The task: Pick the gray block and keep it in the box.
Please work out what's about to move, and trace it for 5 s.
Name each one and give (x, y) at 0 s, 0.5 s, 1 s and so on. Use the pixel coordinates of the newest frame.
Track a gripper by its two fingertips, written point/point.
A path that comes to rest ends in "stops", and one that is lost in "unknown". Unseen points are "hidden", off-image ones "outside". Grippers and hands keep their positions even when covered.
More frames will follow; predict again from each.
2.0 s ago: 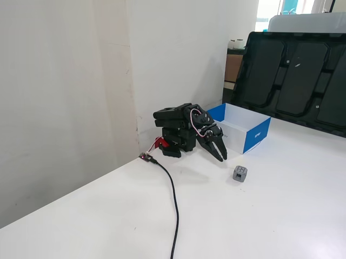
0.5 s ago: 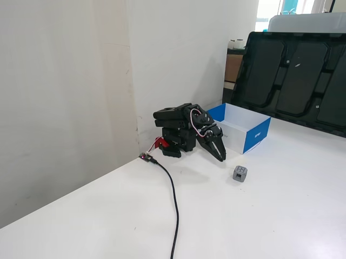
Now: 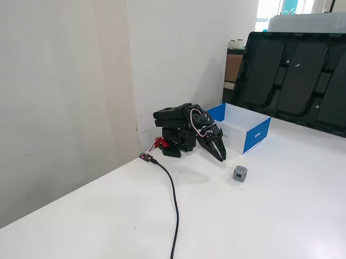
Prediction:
gray block: (240, 174) (240, 174) (240, 174) (240, 174) (240, 174) (240, 174) (240, 174) (240, 174) (240, 174) (240, 174) (246, 163)
gripper: (223, 163)/(223, 163) (225, 160)/(225, 160) (226, 152)/(226, 152) (224, 151)/(224, 151) (227, 152)/(227, 152) (232, 155)/(232, 155) (233, 160)/(235, 160) (235, 163)/(247, 166) (234, 167)/(247, 172) (236, 171)/(248, 176) (237, 171)/(245, 174)

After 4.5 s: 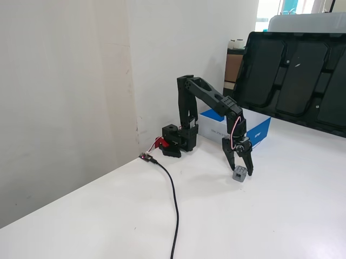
gray block: (240, 174) (246, 163) (253, 153) (256, 135) (255, 107) (247, 95) (240, 97) (236, 117) (234, 127) (235, 127) hidden
gripper: (236, 171)/(248, 176) (237, 171)/(245, 174) (245, 162)/(254, 164) (256, 133)/(265, 132) (252, 106)/(261, 102) (242, 97)/(249, 93) (235, 101)/(241, 97) (234, 102)/(246, 94) (240, 108)/(243, 106) (253, 113)/(255, 111) (253, 132)/(255, 131)

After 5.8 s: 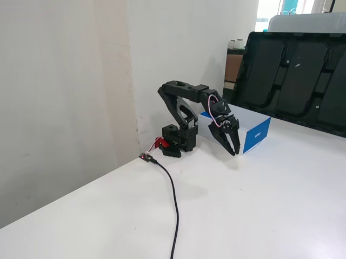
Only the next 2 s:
gripper: (236, 155)/(236, 155) (229, 162)/(229, 162) (225, 165)/(225, 165) (222, 161)/(222, 161) (220, 162)/(220, 162)

